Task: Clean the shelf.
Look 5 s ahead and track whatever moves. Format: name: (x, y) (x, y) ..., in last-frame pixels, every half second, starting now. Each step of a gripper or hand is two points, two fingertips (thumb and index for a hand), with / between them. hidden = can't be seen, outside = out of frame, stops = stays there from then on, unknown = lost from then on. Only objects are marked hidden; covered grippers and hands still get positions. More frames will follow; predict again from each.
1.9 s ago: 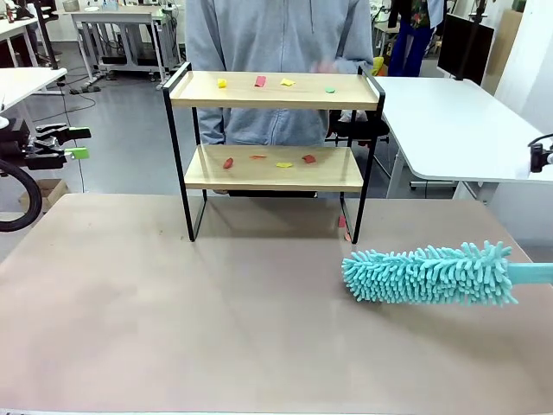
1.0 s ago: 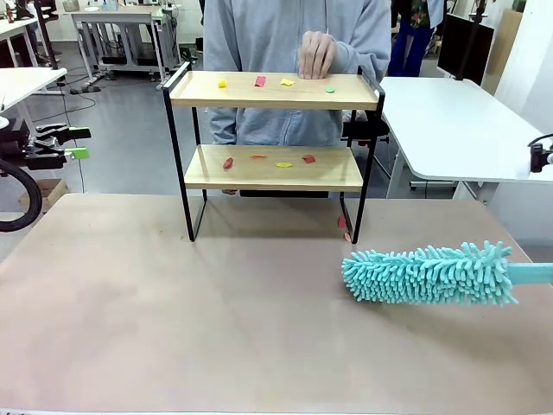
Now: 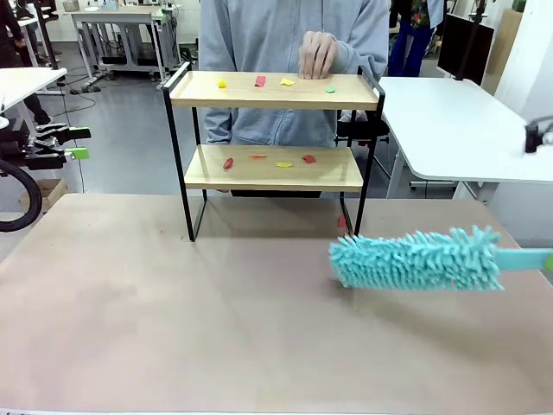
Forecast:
turquoise microfiber duster: (455, 260) (390, 194) (330, 148) (297, 135) (248, 88) (216, 45) (203, 34) (191, 33) (194, 49) (194, 61) (190, 65)
small magenta paper scrap: hidden (311, 213) (281, 179) (255, 193) (244, 238) (244, 265) stops
hand on the right: (301, 73)/(302, 77) (307, 43)/(310, 51) outside outside outside outside outside outside outside outside outside
robot's right gripper: outside (469, 202)/(466, 205) (391, 160)/(386, 162) (392, 164)/(387, 165) (307, 104)/(301, 103) (255, 56)/(247, 53) (252, 55)/(244, 52) (216, 49)/(208, 46) (194, 63)/(185, 61) (195, 75)/(187, 74) (184, 79)/(176, 78)

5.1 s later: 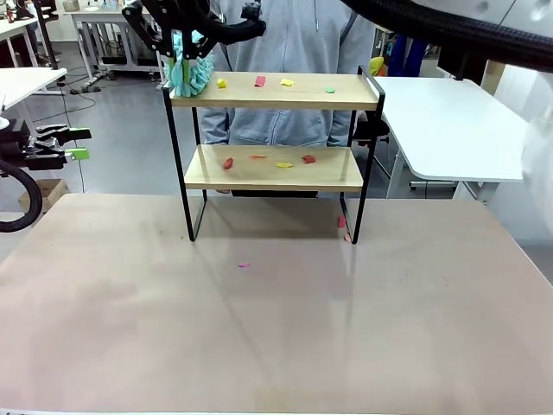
turquoise microfiber duster: (189, 66) (192, 67) (218, 67) (277, 83) (321, 92) (345, 88) (368, 84) (378, 68) (378, 51) (355, 57) (379, 148)
small yellow paper scrap: (222, 83) (222, 83) (239, 84) hidden hidden hidden hidden hidden (348, 158) stops
red rectangular paper scrap: (260, 81) (260, 81) (260, 81) hidden hidden hidden (348, 225) (348, 225) (348, 225) (348, 225) hidden
yellow paper scrap: (288, 82) (288, 82) (288, 82) hidden hidden hidden (340, 180) (340, 180) (340, 180) (340, 180) hidden
green paper scrap: (330, 90) (330, 90) (330, 90) hidden hidden hidden (349, 254) stops
robot's right gripper: (184, 79)/(177, 78) (188, 79)/(180, 78) (220, 77)/(212, 76) (281, 106)/(273, 105) (348, 128)/(340, 127) (393, 127)/(385, 126) (385, 128)/(377, 127) (410, 92)/(402, 90) (416, 78)/(410, 76) (393, 79)/(388, 78) (437, 162)/(435, 164)

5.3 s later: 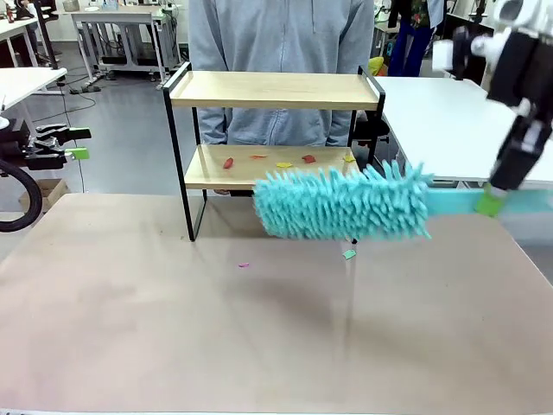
turquoise microfiber duster: (393, 202) (441, 272) (443, 277) (446, 281) (447, 283) (447, 283) (447, 283) (434, 275) (365, 234) (296, 186) (282, 182)
hand on the left: (230, 191)/(224, 194) (229, 191)/(223, 194) (230, 191)/(224, 193) (231, 190)/(225, 193) (267, 164)/(264, 167) (305, 142)/(302, 145) (308, 149)/(302, 151) (307, 147)/(302, 150) (304, 141)/(302, 146) outside outside
robot's right gripper: (489, 213)/(488, 216) (547, 275)/(546, 281) outside outside outside outside outside outside/(551, 297) (428, 247)/(424, 250) (332, 211)/(324, 212) (331, 214)/(324, 214)

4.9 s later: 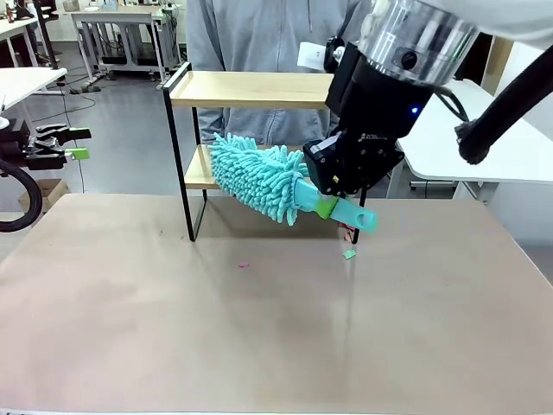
turquoise microfiber duster: (286, 184) (266, 172) (246, 161) (226, 149) (219, 150) (211, 151) (204, 152) (204, 156) (205, 159) (224, 164) (277, 169)
flat yellow paper scrap: hidden hidden hidden (284, 165) (284, 165) (284, 165) (284, 165) (284, 165) (284, 165) (284, 165) (307, 165)
robot's right gripper: (330, 213)/(322, 214) (293, 202)/(286, 203) (240, 183)/(233, 181) (228, 173)/(221, 171) (212, 173)/(205, 172) (206, 174)/(200, 173) (193, 185)/(187, 183) (189, 192)/(183, 191) (190, 193)/(184, 192) (214, 199)/(209, 197) (271, 207)/(265, 205)

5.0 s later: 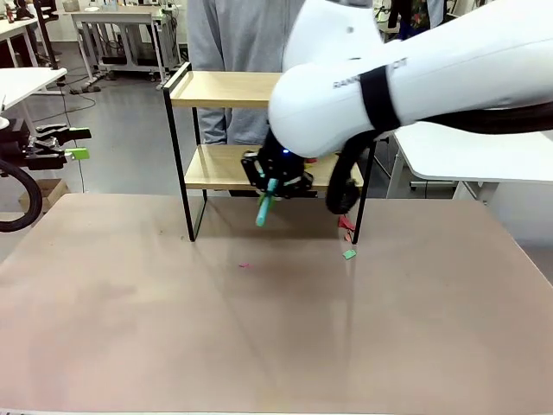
turquoise microfiber duster: (277, 169) (340, 180) (348, 174) (356, 168) (359, 169) (355, 179) (350, 190) (370, 235) (428, 310) (463, 335) (463, 337)
yellow paper scrap: hidden (329, 206) (332, 216) (335, 226) (336, 233) stops
red folded paper scrap: (311, 159) hidden hidden hidden (351, 213) hidden hidden hidden (351, 213) stops
robot's right gripper: (271, 207)/(265, 205) (332, 221)/(326, 219) (352, 217)/(346, 215) (354, 211)/(348, 208) (361, 196)/(354, 193) (356, 194)/(349, 192) (378, 213)/(372, 212) (428, 266)/(424, 266) (530, 337)/(529, 341) outside outside

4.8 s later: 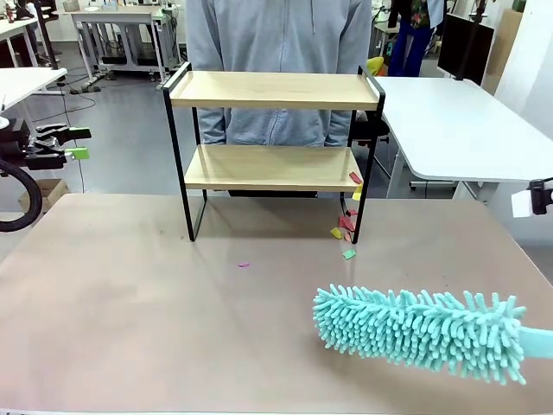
turquoise microfiber duster: (463, 337) (463, 337) (463, 337) (463, 337) (449, 302) (427, 261) (405, 221) (387, 203) (370, 191) (358, 183) (358, 184)
robot's left gripper: (90, 154)/(92, 134) (90, 154)/(92, 134) (90, 154)/(92, 134) (90, 154)/(92, 134) (93, 149)/(96, 129) (105, 161)/(109, 142) (124, 186)/(132, 164) (120, 184)/(128, 163) (138, 184)/(148, 160) (178, 191)/(186, 165) (182, 194)/(191, 167)
robot's right gripper: outside outside outside outside outside (529, 231)/(532, 235) (519, 212)/(522, 215) (512, 209)/(515, 213) (468, 187)/(472, 191) (454, 179)/(459, 182) (454, 180)/(459, 183)

